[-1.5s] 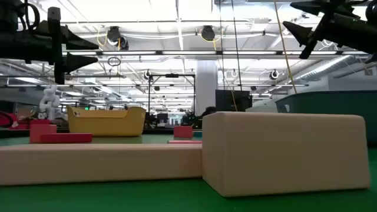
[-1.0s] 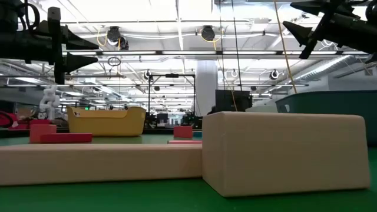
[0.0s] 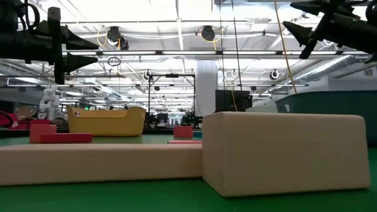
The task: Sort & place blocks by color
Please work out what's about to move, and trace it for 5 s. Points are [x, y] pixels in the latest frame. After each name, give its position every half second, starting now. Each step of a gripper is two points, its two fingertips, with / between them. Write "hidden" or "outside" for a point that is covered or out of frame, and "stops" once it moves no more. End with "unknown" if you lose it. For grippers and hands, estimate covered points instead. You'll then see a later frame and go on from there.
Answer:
robot's left gripper: [99, 59]/[99, 47] [99, 59]/[99, 47] [99, 59]/[99, 47] [99, 59]/[99, 47] [98, 56]/[99, 44] [97, 43]/[96, 30] [101, 29]/[99, 15] [125, 30]/[126, 16] [117, 61]/[123, 47] [68, 89]/[83, 82] [29, 104]/[58, 103]

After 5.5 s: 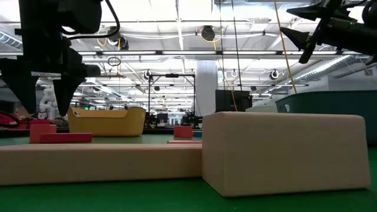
red cube block: [43, 134] [40, 134] [41, 130] [74, 110] [117, 86] hidden hidden hidden hidden hidden hidden
robot's left gripper: [32, 116]/[62, 118] [26, 140]/[54, 140] [30, 142]/[46, 143] [89, 112]/[101, 110] [114, 94]/[124, 94] [101, 106]/[112, 107] [131, 106]/[137, 105] [168, 81]/[172, 77] [180, 65]/[183, 61] [186, 50]/[188, 45] outside
robot's right gripper: [285, 19]/[280, 35] [285, 19]/[280, 35] [285, 19]/[280, 35] [285, 19]/[280, 35] [285, 19]/[280, 35] [285, 19]/[280, 35] [285, 20]/[281, 36] [288, 25]/[283, 42] [290, 27]/[284, 43] outside/[272, 4] [236, 17]/[239, 30]

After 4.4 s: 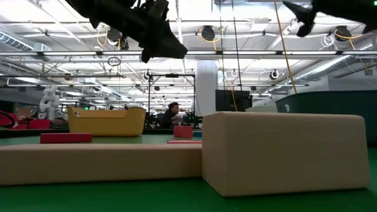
robot's left gripper: [186, 55]/[188, 50] [167, 8]/[168, 2] outside outside outside [138, 5]/[141, 4] [138, 10]/[141, 8] [138, 12]/[141, 11] stops
robot's right gripper: outside/[279, 5] [240, 11]/[242, 25] [218, 18]/[221, 30] [221, 0]/[223, 12] [211, 39]/[217, 45] [210, 84]/[215, 87] [204, 112]/[206, 112] [204, 132]/[205, 129] [200, 130]/[203, 128] [208, 134]/[210, 131] [205, 133]/[206, 131]

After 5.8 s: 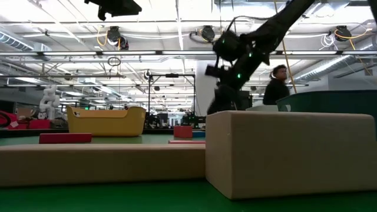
blue block: [201, 134] [201, 134] hidden hidden hidden hidden hidden hidden hidden [276, 93] hidden
robot's right gripper: [207, 115]/[208, 112] [191, 122]/[192, 119] [195, 135]/[197, 133] [208, 138]/[212, 138] [212, 112]/[213, 111] [217, 131]/[216, 129] [218, 140]/[217, 137] [218, 139]/[219, 139] [215, 106]/[217, 106] [252, 91]/[256, 93] [274, 113]/[282, 114]

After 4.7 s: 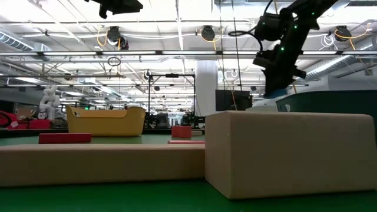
long flat red block: [66, 138] [66, 138] [66, 138] [66, 138] [66, 138] [66, 138] [66, 138] [66, 138] [76, 131] [93, 117] [110, 104]
robot's left gripper: [141, 9]/[144, 6] [141, 10]/[144, 7] [141, 11]/[144, 9] [140, 19]/[143, 17] [140, 27]/[142, 23] [106, 48]/[108, 41] [86, 78]/[88, 72] [67, 112]/[71, 110] [55, 132]/[58, 138] [46, 148]/[49, 150] [108, 108]/[113, 103]
robot's right gripper: [266, 97]/[271, 98] [276, 117]/[285, 119] [251, 88]/[259, 93] [226, 44]/[230, 54] [211, 29]/[214, 43] [208, 26]/[211, 41] [211, 30]/[213, 45] [214, 34]/[217, 50] [215, 36]/[217, 51] [216, 39]/[219, 54] [215, 39]/[219, 55]

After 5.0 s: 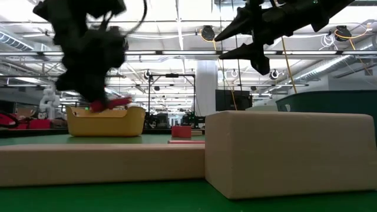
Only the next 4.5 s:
long flat red block: [110, 104] [135, 85] [160, 67] [160, 66] [164, 66] [167, 66] [170, 68] [187, 67] [215, 63] [242, 59]
robot's left gripper: [108, 108]/[113, 103] [151, 81]/[155, 73] [156, 76]/[161, 68] [157, 76]/[161, 69] [161, 77]/[164, 71] [163, 77]/[167, 71] [168, 74]/[172, 68] [167, 76]/[171, 69] [164, 79]/[176, 58] [164, 81]/[177, 59]
robot's right gripper: [215, 39]/[219, 55] [206, 45]/[212, 62] [185, 47]/[191, 70] [170, 50]/[177, 73] [170, 54]/[175, 73] [171, 59]/[177, 75] [172, 60]/[175, 71] [174, 67]/[176, 72] [183, 78]/[184, 82] [223, 48]/[225, 51]

